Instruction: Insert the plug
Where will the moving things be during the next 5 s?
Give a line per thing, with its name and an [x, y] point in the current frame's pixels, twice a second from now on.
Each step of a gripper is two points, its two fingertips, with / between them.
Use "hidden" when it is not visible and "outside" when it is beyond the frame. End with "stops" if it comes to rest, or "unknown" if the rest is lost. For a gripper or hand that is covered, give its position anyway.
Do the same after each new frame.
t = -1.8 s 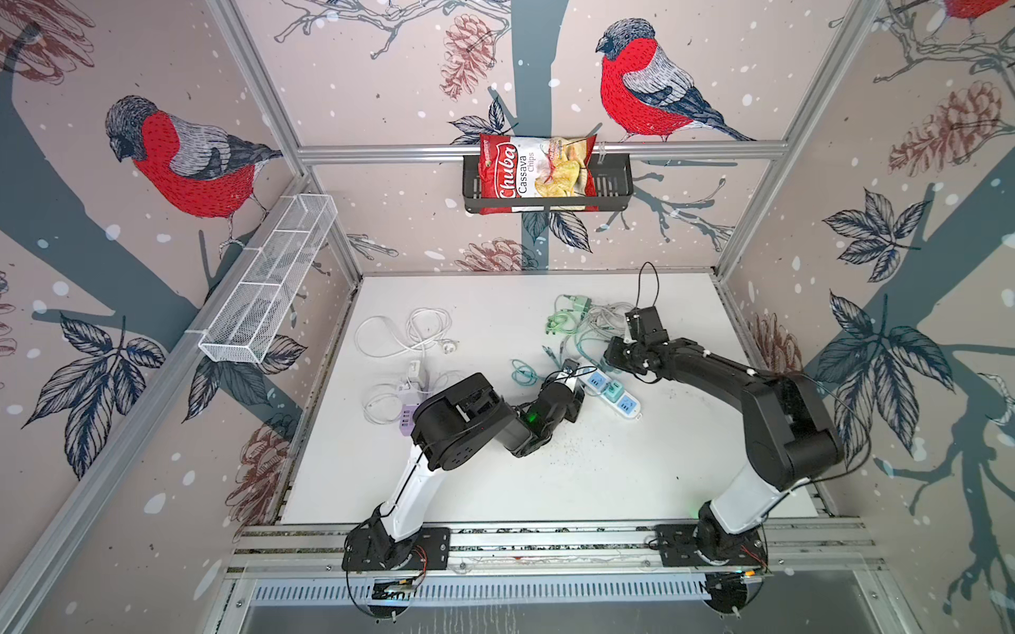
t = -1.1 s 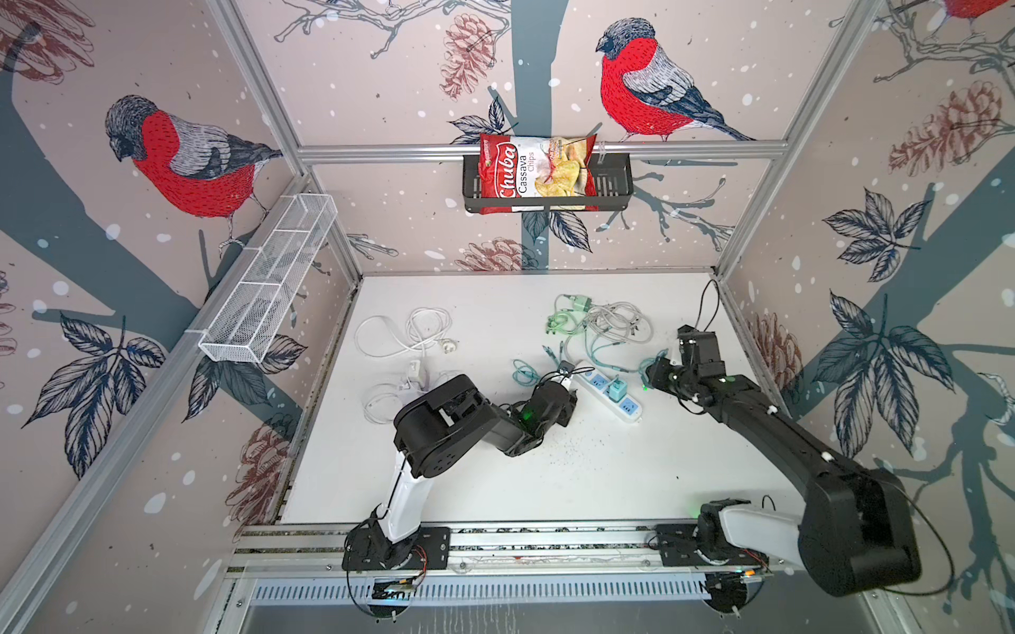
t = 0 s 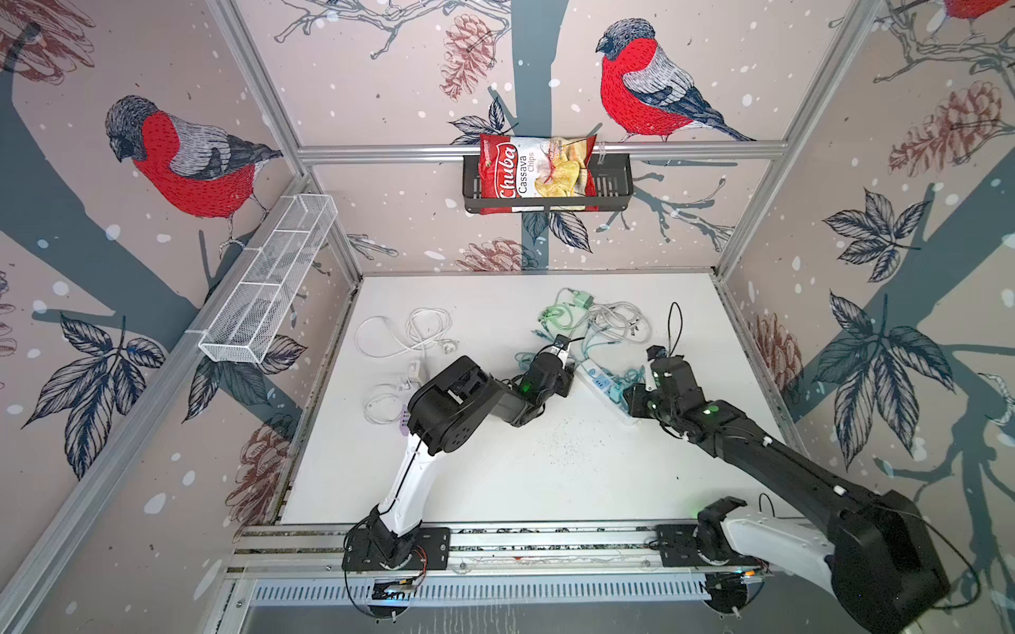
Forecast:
teal plug: [631, 384] [628, 385] [628, 385] [644, 380] [660, 374] [650, 376] [639, 390] [629, 393] [618, 396] stops
robot's left gripper: [561, 360]/[574, 367] [563, 377]/[575, 383] [575, 383]/[587, 389] [576, 358]/[588, 362] [570, 352]/[581, 354] [562, 357]/[574, 360] [560, 360]/[571, 363] [556, 366]/[568, 369] stops
robot's right gripper: [624, 393]/[634, 394] [620, 398]/[630, 398] [627, 397]/[638, 398] [634, 398]/[645, 399] [660, 384]/[671, 388] [647, 380]/[657, 383] [634, 395]/[643, 398] [616, 395]/[626, 395] [611, 397]/[621, 396] [599, 398]/[608, 397] [610, 396]/[620, 396]

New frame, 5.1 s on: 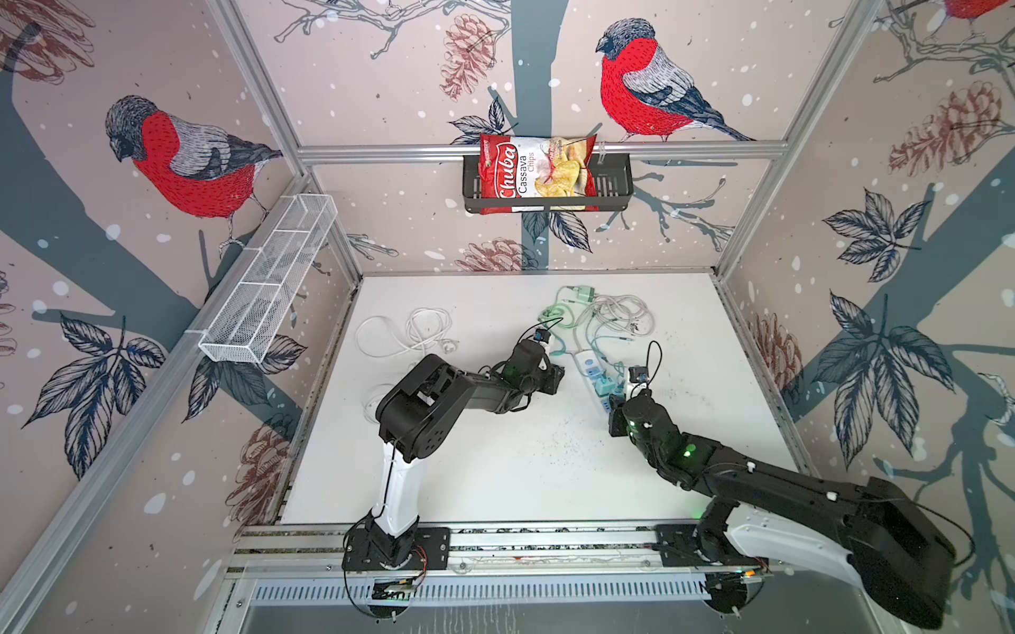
teal plug: [614, 393] [614, 391] [612, 390] [611, 390] [610, 389] [609, 388] [606, 388] [602, 388] [598, 388] stops
robot's right gripper: [611, 397]/[622, 396] [611, 395]/[621, 395] [608, 396]/[618, 395] [607, 394]/[617, 393] [606, 395]/[616, 394] [605, 394]/[615, 393] [603, 394]/[612, 392] [589, 393]/[599, 391] [584, 390]/[595, 389] [583, 396]/[607, 392] [621, 357]/[649, 362]

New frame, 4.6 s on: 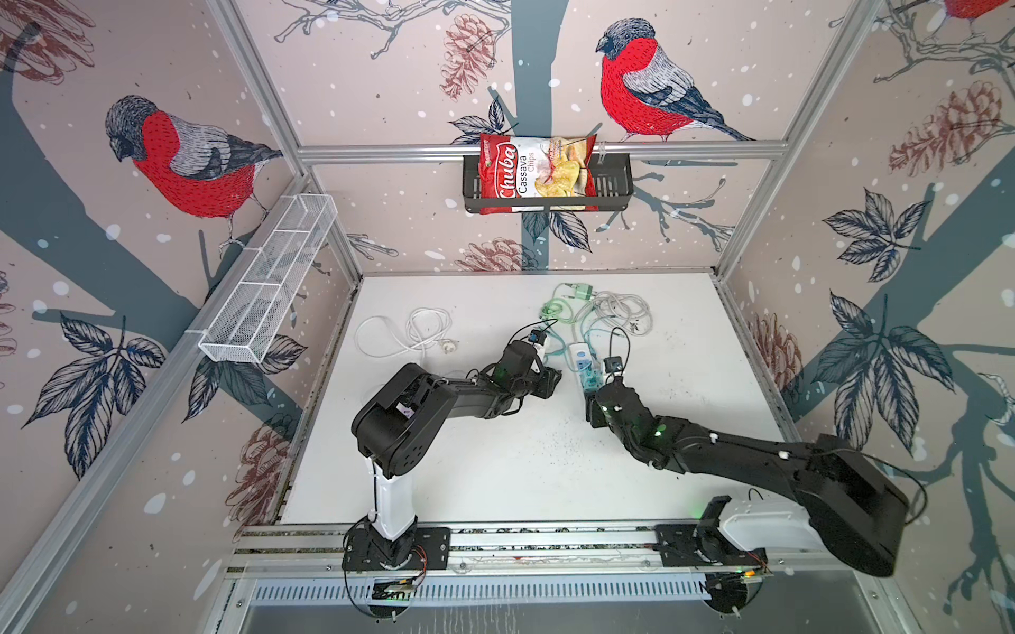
green plug with cable: [568, 304] [568, 304] [569, 303] [571, 302] [573, 301] [573, 300] [573, 300] [569, 295] [553, 290] [538, 323] [532, 357]
robot's left gripper: [547, 371]/[561, 376] [541, 370]/[556, 376] [522, 321]/[542, 324] [534, 305]/[553, 308] [542, 308]/[560, 311] [549, 309]/[561, 310] [554, 308]/[557, 308] [551, 289]/[554, 289] [544, 275]/[548, 275] [519, 305]/[522, 306] [500, 369]/[504, 370]
robot's right gripper: [586, 392]/[612, 389] [629, 344]/[657, 351] [608, 292]/[628, 297] [607, 309]/[626, 314] [616, 316]/[635, 321] [617, 318]/[636, 323] [619, 316]/[638, 321] [621, 319]/[640, 323] [622, 323]/[641, 328] [610, 329]/[629, 332] [574, 354]/[594, 353]

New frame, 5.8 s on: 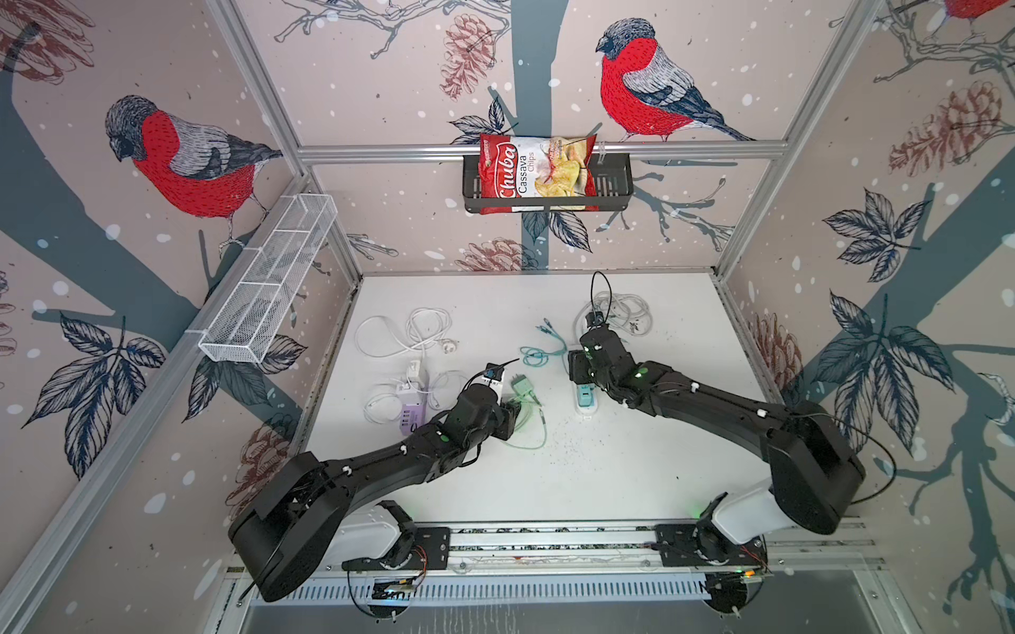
green plug with cable: [523, 412] [519, 415] [516, 417] [513, 422] [506, 434] [498, 447] [496, 455] [496, 456] [498, 456] [499, 456] [506, 458]
robot's left gripper: [502, 401]/[520, 407] [487, 387]/[510, 392] [518, 355]/[529, 358] [522, 373]/[531, 376] [506, 390]/[515, 392] [487, 401]/[496, 401] [474, 410]/[483, 409] [468, 411]/[477, 410] [459, 418]/[472, 415] [457, 425]/[473, 422] [469, 430]/[484, 427]
robot's right gripper: [569, 357]/[594, 355] [574, 357]/[602, 354] [575, 375]/[602, 373] [570, 392]/[597, 389] [553, 402]/[579, 397] [508, 420]/[529, 413] [489, 432]/[508, 422] [488, 441]/[506, 432] [485, 439]/[502, 432] [489, 423]/[505, 418] [503, 407]/[521, 403]

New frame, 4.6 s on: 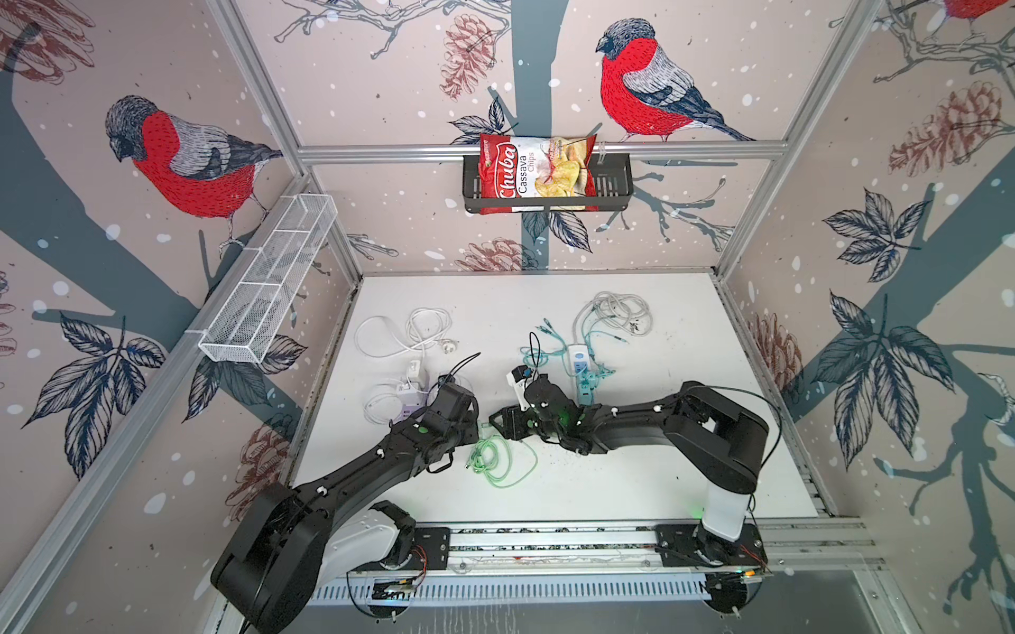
green plug with cable: [500, 456] [508, 458] [520, 461] [533, 464] [534, 466] [538, 464] [542, 450] [544, 449] [544, 449] [562, 449] [575, 454]
robot's left gripper: [457, 426]/[474, 423] [475, 431]/[490, 429] [483, 441]/[504, 440] [491, 453]/[512, 456] [495, 453]/[514, 457] [501, 448]/[522, 454] [508, 448]/[520, 452] [500, 438]/[523, 444] [497, 431]/[520, 438] [520, 435]/[541, 443] [528, 440]/[551, 452]
robot's right gripper: [489, 420]/[506, 416] [506, 406]/[526, 402] [518, 409]/[539, 404] [521, 408]/[544, 403] [524, 407]/[546, 401] [526, 406]/[549, 400] [530, 405]/[553, 400] [530, 407]/[552, 401] [529, 408]/[551, 402] [538, 395]/[561, 395] [555, 389]/[578, 391]

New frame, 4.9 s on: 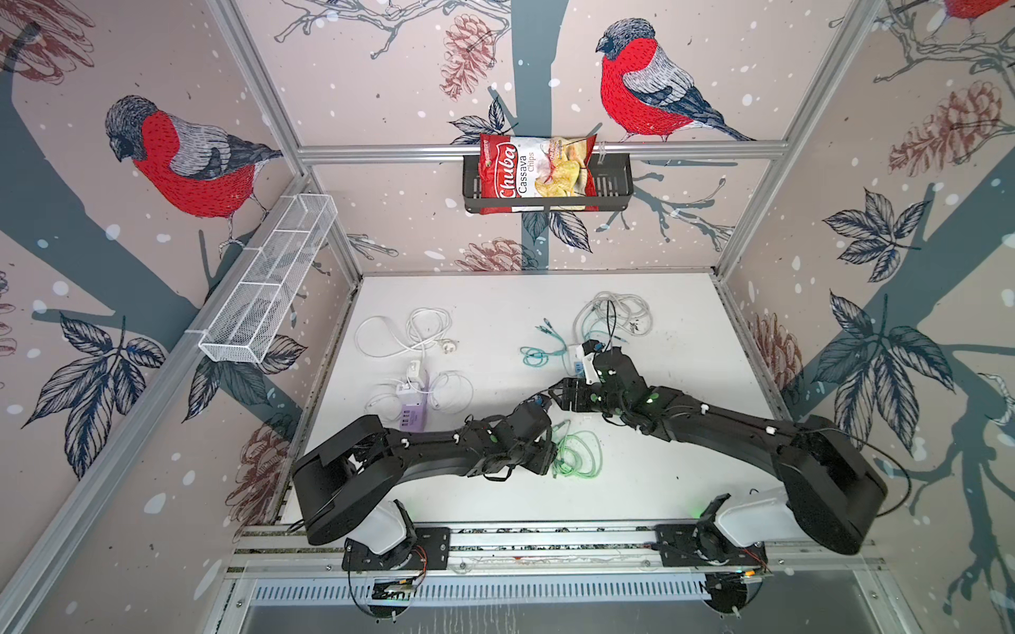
green plug with cable: [574, 453] [576, 455] [576, 455] [576, 455] [576, 455] [576, 455] [576, 454] [573, 443] [565, 433] stops
robot's left gripper: [534, 445]/[555, 456] [517, 431]/[540, 444] [527, 421]/[547, 442] [539, 421]/[556, 443] [537, 424]/[554, 446] [532, 428]/[548, 448] [535, 432]/[547, 446] [531, 424]/[543, 437] [529, 412]/[541, 427] [540, 409]/[551, 426] [539, 410]/[550, 427]
robot's right gripper: [550, 390]/[573, 391] [558, 388]/[582, 390] [561, 387]/[584, 388] [573, 385]/[596, 387] [576, 386]/[599, 388] [577, 386]/[599, 388] [577, 386]/[600, 389] [584, 387]/[607, 390] [588, 391]/[608, 392] [558, 412]/[573, 406] [548, 413]/[562, 406]

